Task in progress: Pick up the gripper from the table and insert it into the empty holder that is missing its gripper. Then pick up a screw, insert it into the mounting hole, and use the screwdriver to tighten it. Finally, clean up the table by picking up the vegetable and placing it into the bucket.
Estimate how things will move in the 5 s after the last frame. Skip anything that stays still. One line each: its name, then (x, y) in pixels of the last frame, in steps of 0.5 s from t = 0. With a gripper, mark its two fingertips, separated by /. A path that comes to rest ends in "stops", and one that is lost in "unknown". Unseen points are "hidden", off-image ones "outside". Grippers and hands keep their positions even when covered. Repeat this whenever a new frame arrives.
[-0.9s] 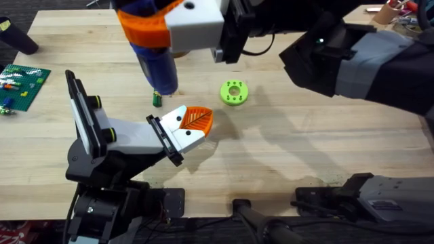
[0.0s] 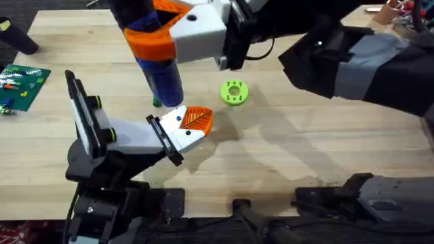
blue electric screwdriver: (149, 39) (154, 45) (151, 43) (150, 44) (152, 48) (152, 49) stops
robot's right gripper: (123, 23)/(123, 23) (132, 33)/(132, 33) (129, 28)/(129, 28) (130, 31)/(130, 30) (134, 38)/(134, 38) (136, 42)/(136, 41) (137, 44)/(137, 43) (137, 44)/(137, 43) (136, 44)/(136, 43) (137, 47)/(137, 46) (137, 49)/(137, 48)

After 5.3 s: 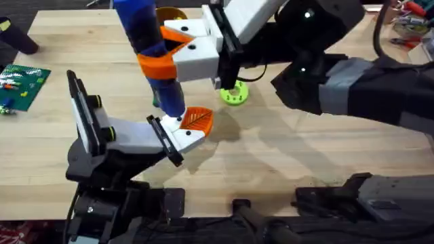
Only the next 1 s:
blue electric screwdriver: (152, 53) (143, 43) (138, 37)
robot's left gripper: (212, 114)/(212, 114) (210, 105)/(210, 105) (211, 113)/(211, 113)
robot's right gripper: (137, 49)/(137, 48) (105, 11)/(105, 11) outside

